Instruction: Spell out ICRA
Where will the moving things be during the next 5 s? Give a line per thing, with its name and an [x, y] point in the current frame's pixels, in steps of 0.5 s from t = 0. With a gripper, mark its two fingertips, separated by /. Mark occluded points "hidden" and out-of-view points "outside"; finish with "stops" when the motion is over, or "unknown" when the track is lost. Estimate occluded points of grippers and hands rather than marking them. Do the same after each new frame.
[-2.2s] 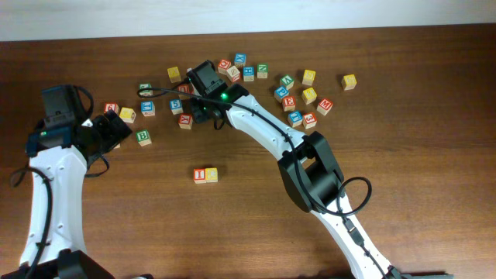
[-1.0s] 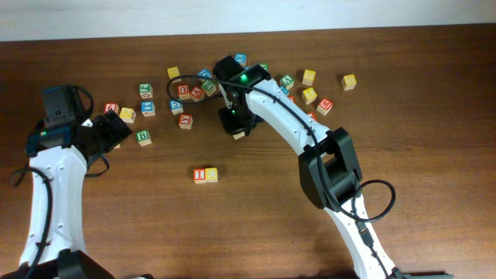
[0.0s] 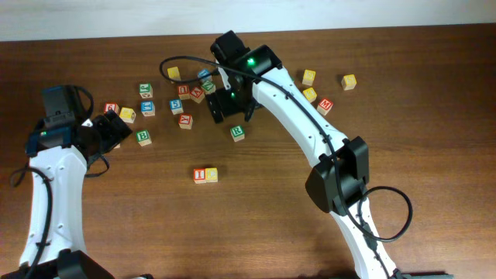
robot's right gripper: [216, 117]/[249, 105] [234, 113]/[234, 113] [232, 112]/[232, 112] [236, 123]/[237, 123] [239, 131]/[239, 131] [234, 123]/[236, 122] [234, 126]/[237, 125] [235, 127]/[238, 126] [219, 129]/[250, 119] [226, 136]/[250, 128] [232, 135]/[242, 132]

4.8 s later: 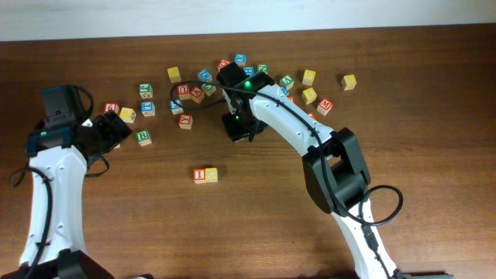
green letter R block: [239, 135] [238, 134] [233, 139] [237, 151] [239, 159] stops
robot's right gripper: [233, 137]/[245, 133] [230, 133]/[238, 130] [230, 138]/[235, 137] [233, 160]/[242, 157] [227, 146]/[251, 141] [286, 107]/[324, 106] [304, 116]/[304, 116] [287, 120]/[287, 120] [255, 147]/[255, 147] [253, 152]/[253, 152] [246, 161]/[247, 161]

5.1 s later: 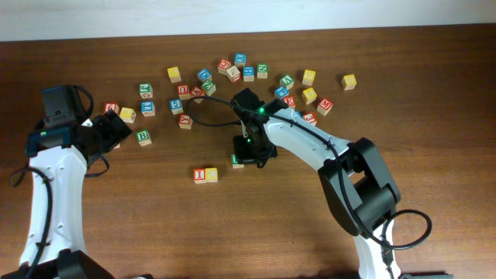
robot's right gripper: [246, 161]/[246, 161] [249, 138]/[249, 138] [236, 150]/[236, 150] [235, 156]/[236, 156] [233, 155]/[235, 155] [255, 143]/[264, 142] [251, 141]/[283, 136] [252, 140]/[284, 136] [252, 140]/[284, 136] [251, 145]/[277, 141] [264, 122]/[264, 122]

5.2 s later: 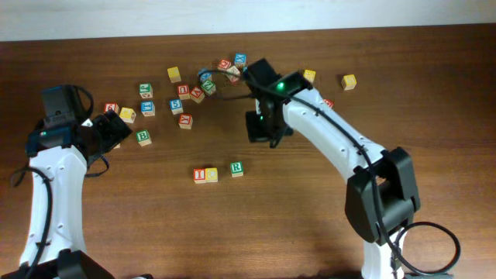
robot's right gripper: [260, 137]/[260, 137] [253, 162]/[253, 162] [251, 159]/[251, 159] [243, 166]/[243, 166] [242, 166]/[244, 166] [249, 165]/[250, 164] [245, 169]/[247, 168] [244, 169]/[246, 169] [243, 170]/[245, 170] stops

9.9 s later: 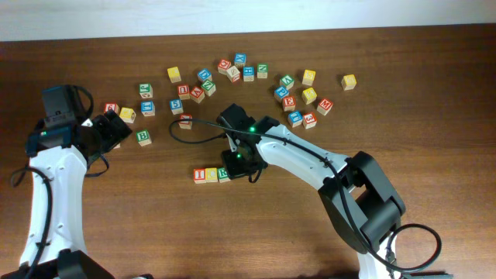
robot's right gripper: [234, 172]/[235, 172] [238, 176]/[239, 176] [235, 178]/[236, 178] [235, 178]/[236, 178] [234, 178]/[236, 178] [234, 178]/[236, 178] [233, 178]/[234, 177] [232, 178]/[234, 178] [231, 176]/[232, 176] [233, 176]/[234, 176] [241, 190]/[241, 190]

